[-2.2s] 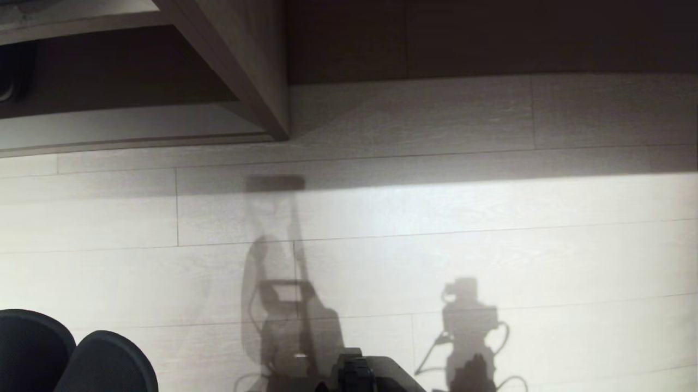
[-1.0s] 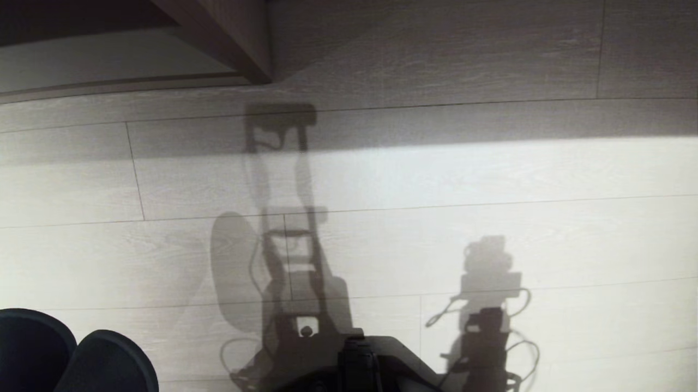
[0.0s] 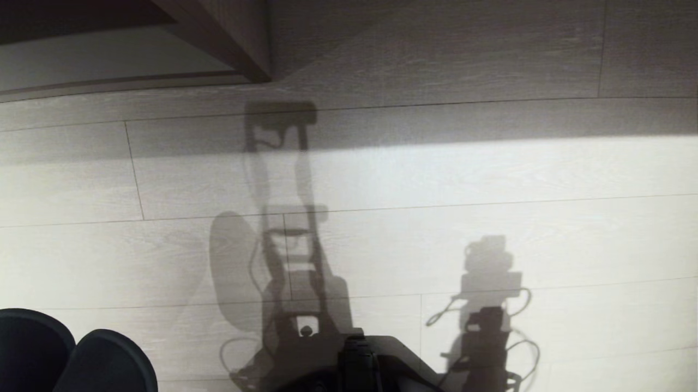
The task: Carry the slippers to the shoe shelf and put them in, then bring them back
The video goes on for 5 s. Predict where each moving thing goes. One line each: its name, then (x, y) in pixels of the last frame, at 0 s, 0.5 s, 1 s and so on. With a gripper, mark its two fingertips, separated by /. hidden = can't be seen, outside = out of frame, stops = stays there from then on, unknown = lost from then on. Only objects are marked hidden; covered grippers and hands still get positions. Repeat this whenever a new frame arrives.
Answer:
blue-grey slipper: (24, 367) (6, 311) (2, 254) (1, 197) (0, 140) (0, 106) (3, 96) (19, 92) (30, 88) (36, 78) (38, 69)
blue-grey slipper: (107, 377) (56, 340) (45, 271) (43, 195) (42, 119) (43, 79) (52, 68) (73, 65) (88, 64) (95, 56) (98, 50)
robot's left gripper: outside outside outside outside outside outside outside (3, 37)/(7, 36) (31, 42)/(34, 40) (17, 17)/(20, 16) (36, 15)/(39, 14)

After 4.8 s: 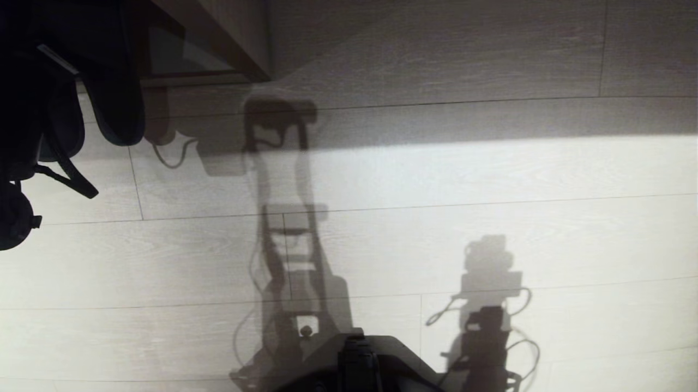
blue-grey slipper: (39, 71) (37, 66) (35, 61) (33, 56) (30, 50) (28, 44) (26, 39) (27, 37) (32, 39) (51, 47) (59, 51)
blue-grey slipper: (98, 50) (97, 49) (96, 47) (96, 46) (109, 46) (123, 47) (135, 47) (138, 46) (137, 46) (132, 49) (131, 50)
robot's left gripper: (29, 14)/(32, 13) (30, 1)/outside outside outside outside outside outside outside outside outside/(67, 3) outside

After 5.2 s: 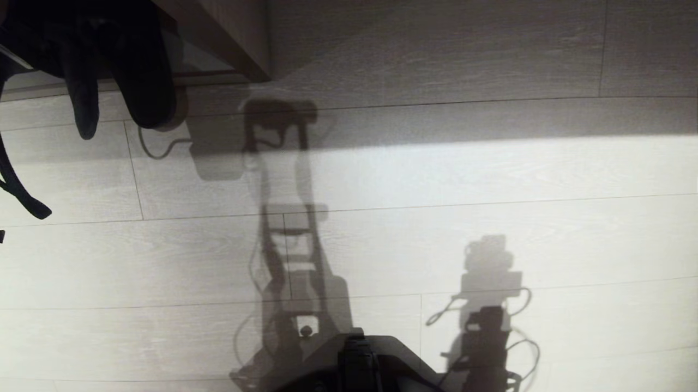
robot's left gripper: outside outside outside/(31, 36) outside/(47, 116) outside/(16, 165) outside outside outside outside outside outside

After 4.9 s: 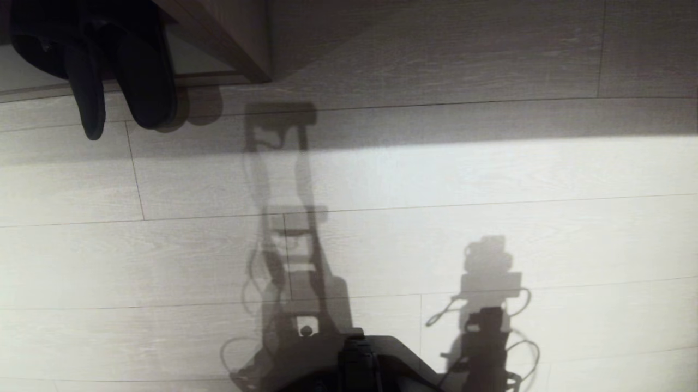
robot's left gripper: outside outside outside/(1, 251) (21, 242)/(24, 242) (62, 208)/(65, 208) (55, 144)/(68, 144) (36, 128)/(94, 126) (56, 138)/(125, 135) (58, 110)/(129, 105) (46, 87)/(117, 78) (54, 76)/(123, 66)

